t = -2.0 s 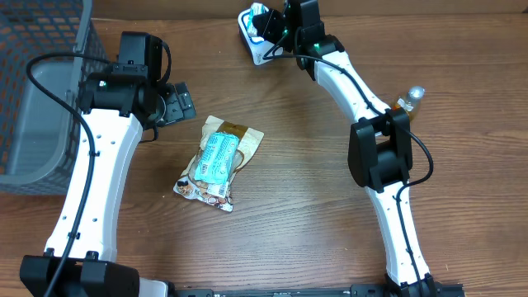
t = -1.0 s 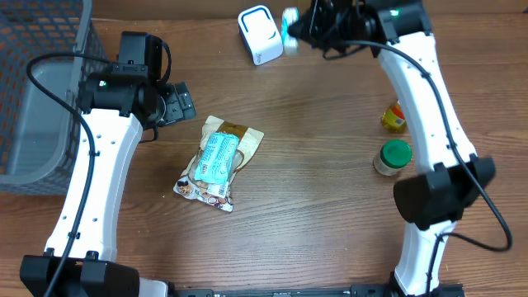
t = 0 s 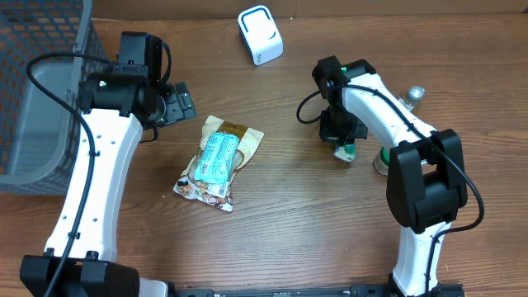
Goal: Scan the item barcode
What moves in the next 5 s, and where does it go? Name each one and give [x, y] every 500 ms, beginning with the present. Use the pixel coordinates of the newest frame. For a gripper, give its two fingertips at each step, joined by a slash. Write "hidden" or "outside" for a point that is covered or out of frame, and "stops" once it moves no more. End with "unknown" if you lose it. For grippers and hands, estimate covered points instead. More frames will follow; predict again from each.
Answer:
small teal tissue pack: [345, 149] [344, 149] [351, 148] [361, 147] hidden [366, 146] stops
large teal packet: [216, 158] [216, 158] [216, 158] [216, 158] [216, 158] [216, 158] [216, 156] [215, 153] [261, 141] [290, 137] [292, 142]
robot's right gripper: [344, 144]/[345, 144] [334, 136]/[337, 137] [330, 147]/[331, 147] [339, 146]/[343, 147] [244, 129]/[261, 132] [221, 138]/[241, 140] [229, 145]/[237, 146] [233, 138]/[234, 138] [295, 117]/[295, 117] [304, 121]/[325, 132] [316, 161]/[316, 161]

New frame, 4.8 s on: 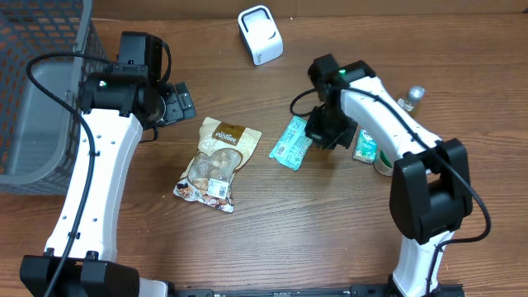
robot's left gripper: [140, 123]/[183, 108] [140, 123]/[183, 108] [140, 123]/[183, 108] [140, 123]/[183, 108] [184, 96]/[190, 94] [266, 130]/[266, 130] [276, 136]/[276, 136] [277, 138]/[278, 138] [277, 138]/[277, 138] [241, 63]/[242, 62] [179, 65]/[201, 59]
robot's right gripper: [322, 149]/[322, 149] [306, 175]/[306, 175] [266, 163]/[269, 163] [305, 120]/[314, 124] [317, 114]/[337, 120] [325, 121]/[343, 126] [316, 131]/[331, 136] [303, 136]/[315, 142] [305, 139]/[310, 142] [304, 139]/[304, 139] [309, 127]/[309, 127]

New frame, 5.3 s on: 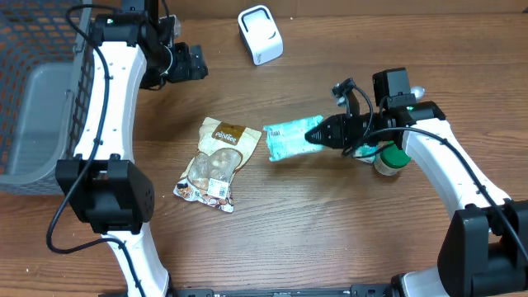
large teal packet: [294, 138] [295, 142] [285, 79] [266, 17] [264, 19] [261, 26] [263, 31] [263, 32] hidden [288, 146] [286, 169]
robot's right gripper: [310, 138]/[310, 138] [310, 140]/[310, 140] [312, 39]/[312, 38] [285, 12]/[285, 12] [281, 23]/[281, 23] [271, 28]/[271, 28] [270, 39]/[270, 39] [269, 40]/[269, 40] [296, 42]/[296, 42] [292, 137]/[294, 136] [295, 149]/[302, 144]

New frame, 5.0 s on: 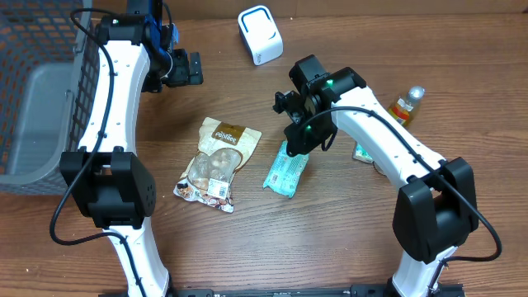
large teal packet: [286, 169] [286, 170] [286, 170] [298, 169] [327, 167] [339, 171] [347, 176] stops
robot's left gripper: [161, 87]/[200, 80] [161, 87]/[200, 80] [161, 87]/[200, 80] [161, 87]/[200, 80] [161, 87]/[200, 80] [161, 87]/[200, 80] [161, 87]/[200, 80] [161, 87]/[200, 80] [163, 86]/[201, 78] [188, 113]/[188, 113] [183, 161]/[183, 161]
robot's right gripper: [295, 149]/[302, 144] [290, 135]/[290, 135] [258, 160]/[258, 160] [295, 164]/[295, 164] [326, 155]/[326, 155] [307, 146]/[309, 146] [324, 184]/[333, 185] [291, 179]/[305, 179] [253, 153]/[279, 148] [242, 140]/[245, 138] [232, 141]/[236, 139]

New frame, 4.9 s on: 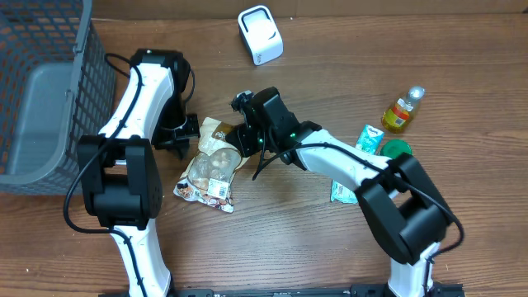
beige and brown snack pouch: [217, 164] [223, 163] [266, 164] [267, 164] [268, 165] [268, 165] [266, 166] [264, 167] [261, 169] [259, 167] [256, 164]
robot's left gripper: [183, 157]/[183, 157] [194, 159]/[194, 159] [204, 156]/[208, 155] [227, 153]/[227, 153] [236, 167]/[236, 167] [232, 170]/[232, 170] [232, 167]/[232, 167] [233, 172]/[233, 172] [233, 172]/[233, 172] [232, 172]/[232, 172] [226, 160]/[226, 160]
robot's right gripper: [232, 138]/[235, 136] [255, 156]/[255, 156] [291, 177]/[295, 177] [288, 148]/[308, 149] [287, 146]/[308, 147] [285, 147]/[308, 148] [285, 149]/[308, 150] [282, 151]/[305, 151] [262, 163]/[281, 163] [252, 161]/[262, 162] [251, 165]/[255, 166]

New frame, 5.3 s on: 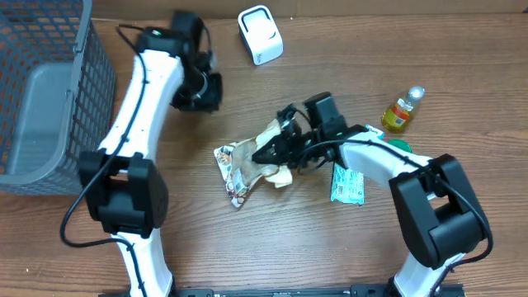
beige and brown snack pouch: [254, 162] [260, 157] [265, 153] [272, 154] [269, 134] [243, 10] [250, 16] [252, 21] [249, 22] [262, 31] [282, 46]
robot's left gripper: [212, 109]/[215, 108] [165, 104]/[191, 97] [154, 106]/[193, 96] stops
robot's right gripper: [258, 159]/[261, 160] [270, 155]/[271, 155] [276, 153]/[277, 151] [277, 156]/[280, 155] [270, 131]/[274, 128] [267, 34]/[272, 28] [257, 25]/[260, 20] [262, 34]/[265, 30] [262, 42]/[265, 38] [268, 34]/[272, 30] [290, 106]/[294, 106]

